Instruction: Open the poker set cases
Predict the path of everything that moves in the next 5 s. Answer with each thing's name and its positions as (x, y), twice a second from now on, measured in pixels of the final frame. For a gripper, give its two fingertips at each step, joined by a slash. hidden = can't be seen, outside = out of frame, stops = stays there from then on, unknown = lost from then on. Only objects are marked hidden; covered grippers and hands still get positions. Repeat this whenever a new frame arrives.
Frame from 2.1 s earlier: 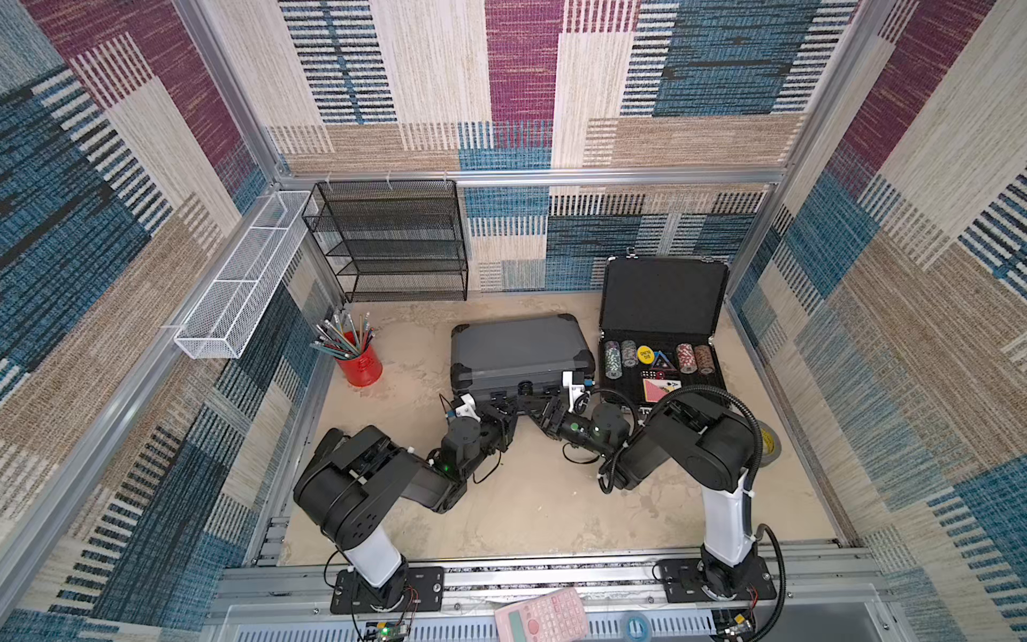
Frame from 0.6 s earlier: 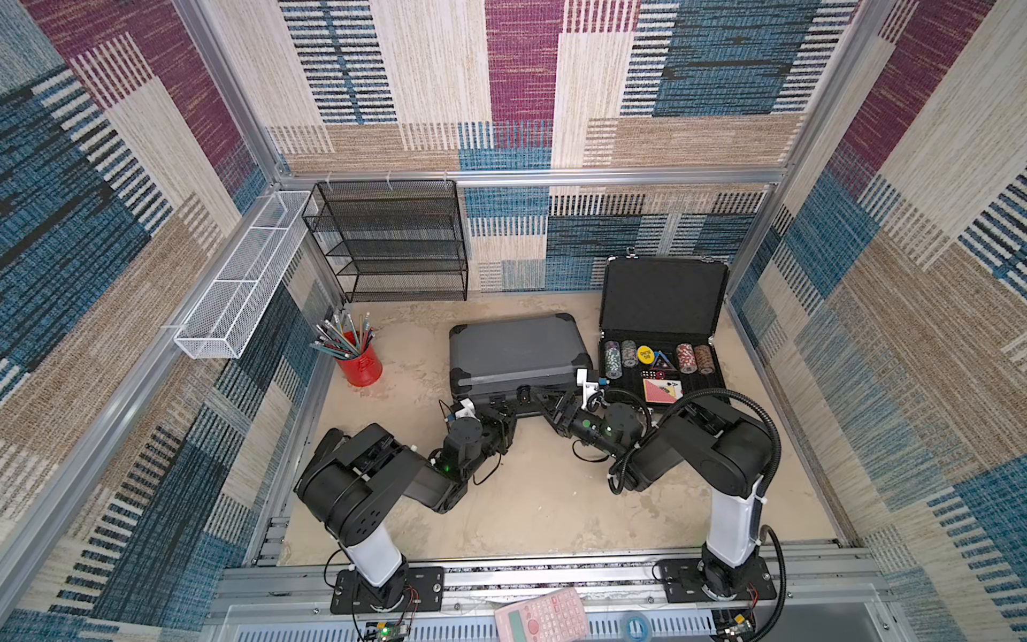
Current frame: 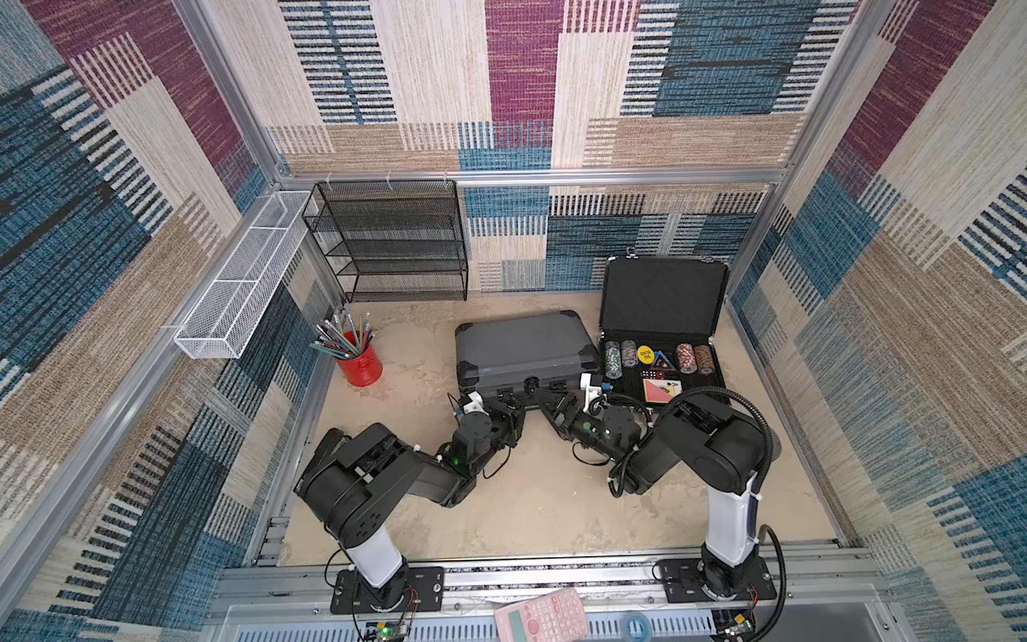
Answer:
robot's left gripper: (527, 398)/(527, 393) (534, 399)/(534, 394) (534, 401)/(534, 396) (535, 400)/(535, 395) (535, 395)/(535, 390) (535, 398)/(535, 393) (535, 404)/(534, 399) (532, 408)/(531, 403) (529, 415)/(528, 409) (525, 424)/(524, 419) (525, 425)/(525, 420)
robot's right gripper: (535, 393)/(542, 408) (536, 388)/(542, 405) (540, 384)/(543, 402) (537, 382)/(540, 400) (539, 378)/(540, 395) (539, 379)/(538, 396) (543, 388)/(544, 405) (542, 396)/(551, 412) (543, 404)/(563, 415) (549, 400)/(571, 406) (551, 399)/(574, 405)

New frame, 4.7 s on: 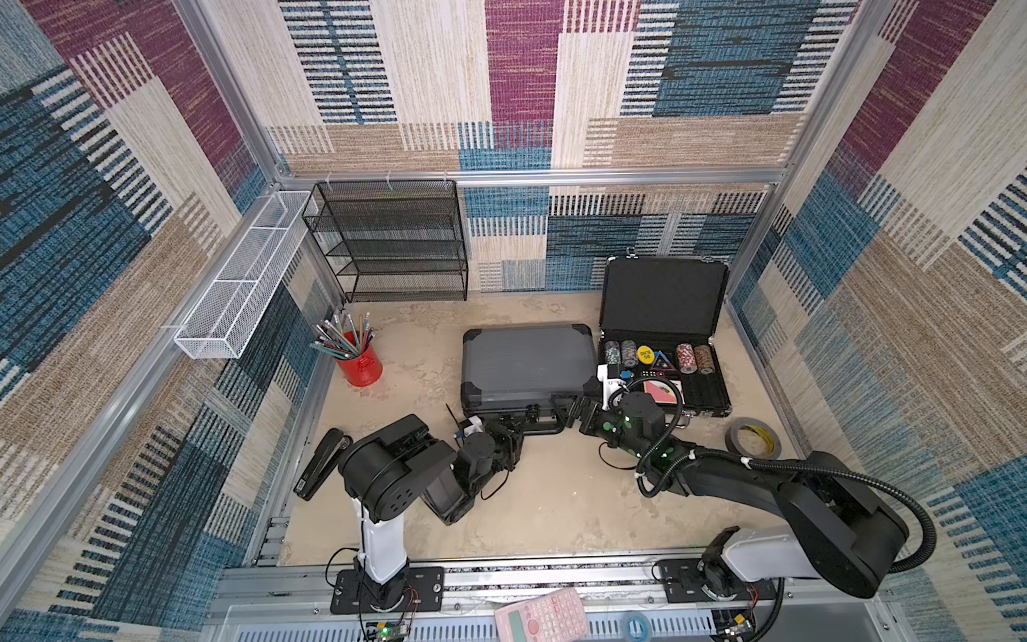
robot's left gripper: (525, 425)/(524, 419) (526, 425)/(526, 420) (526, 435)/(526, 424) (524, 442)/(523, 426) (521, 444)/(521, 426) (518, 441)/(519, 423) (495, 418)/(504, 394) (448, 419)/(473, 396) (449, 402)/(478, 386) (456, 400)/(483, 386) (454, 406)/(482, 395)
robot's right gripper: (551, 398)/(574, 404) (551, 400)/(574, 404) (552, 400)/(577, 404) (551, 400)/(577, 404) (551, 401)/(576, 404) (549, 403)/(575, 405) (550, 404)/(575, 406) (545, 405)/(569, 406) (538, 405)/(562, 404) (526, 410)/(551, 407) (522, 415)/(547, 411)

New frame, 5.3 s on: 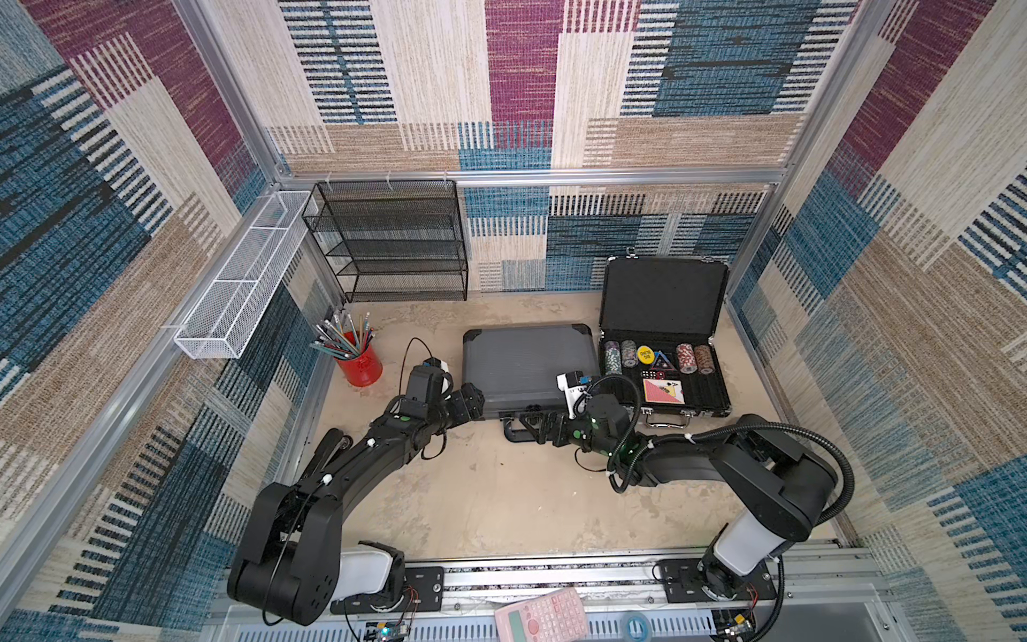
robot's left gripper: (455, 410)/(482, 399) (461, 418)/(485, 406) (447, 429)/(470, 415) (443, 411)/(466, 397) (449, 399)/(474, 386) (452, 399)/(473, 387) (454, 397)/(475, 386) stops

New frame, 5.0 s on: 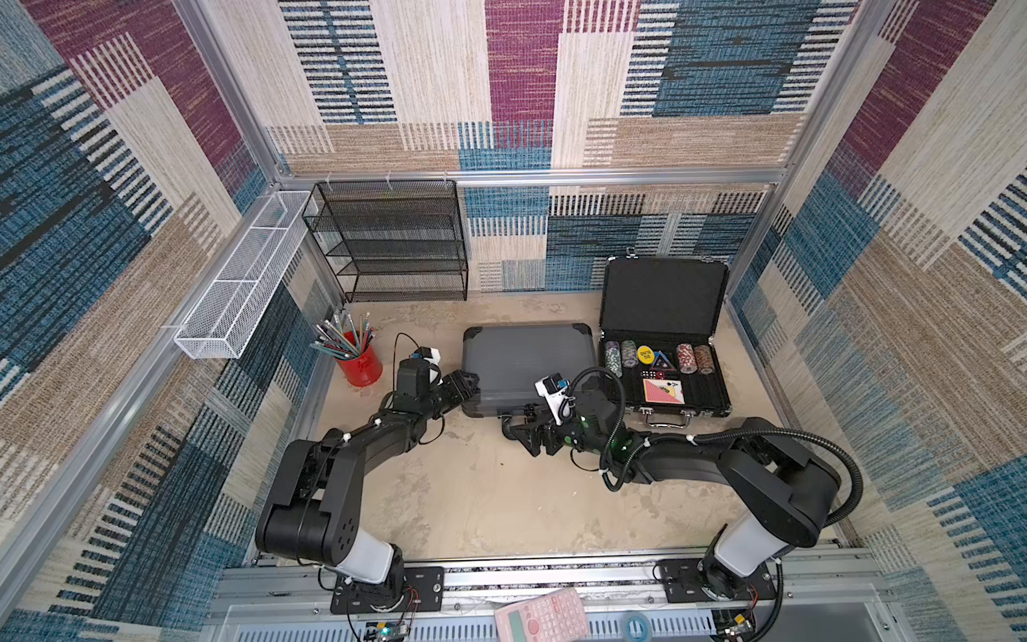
robot's right gripper: (511, 429)/(535, 411) (521, 422)/(551, 407) (545, 392)/(580, 383) (574, 376)/(610, 376) (570, 381)/(600, 384) (567, 381)/(597, 384) (575, 376)/(603, 380) (576, 379)/(600, 386) (571, 377)/(591, 385) (570, 369)/(589, 377) (569, 360)/(587, 367)

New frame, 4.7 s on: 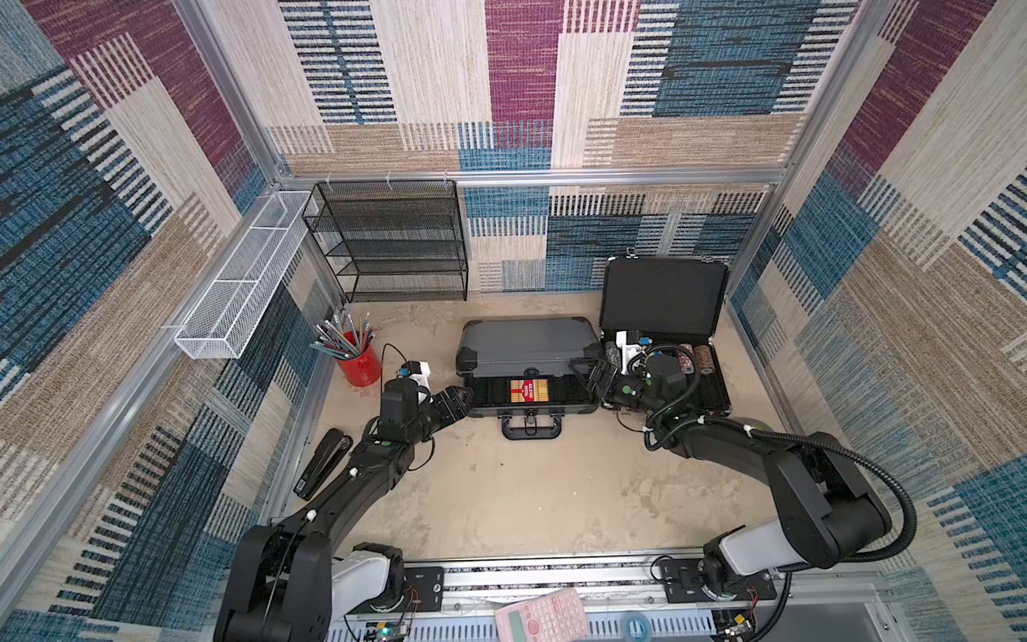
grey poker case with black handle: (530, 369) (530, 369) (530, 369) (530, 369) (530, 364) (530, 356) (530, 353) (530, 348) (530, 343) stops
robot's right gripper: (569, 363)/(588, 371) (569, 358)/(588, 365) (568, 352)/(587, 358) (566, 335)/(585, 342) (568, 324)/(589, 331) (568, 309)/(590, 319) (568, 306)/(590, 315) (566, 296)/(589, 306) (564, 294)/(587, 303) (568, 305)/(592, 314) (591, 338)/(622, 342)

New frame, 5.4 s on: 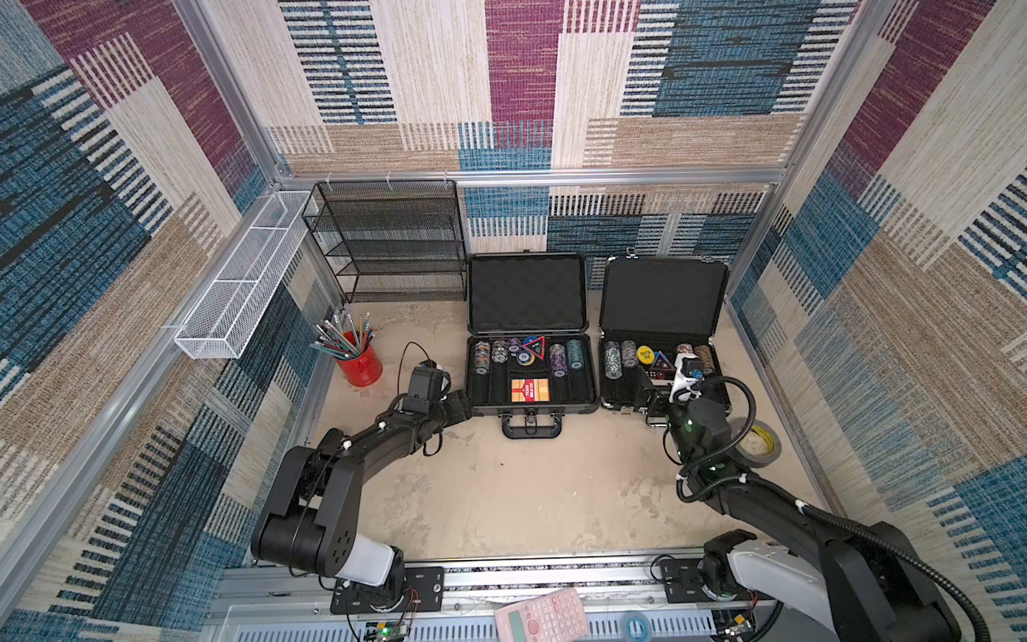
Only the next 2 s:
robot's left gripper: (447, 411)/(471, 403) (408, 401)/(448, 390) (381, 399)/(424, 391) (372, 401)/(414, 393) (377, 384)/(418, 379)
robot's right gripper: (641, 369)/(684, 370) (667, 385)/(712, 389) (658, 373)/(701, 373) stops

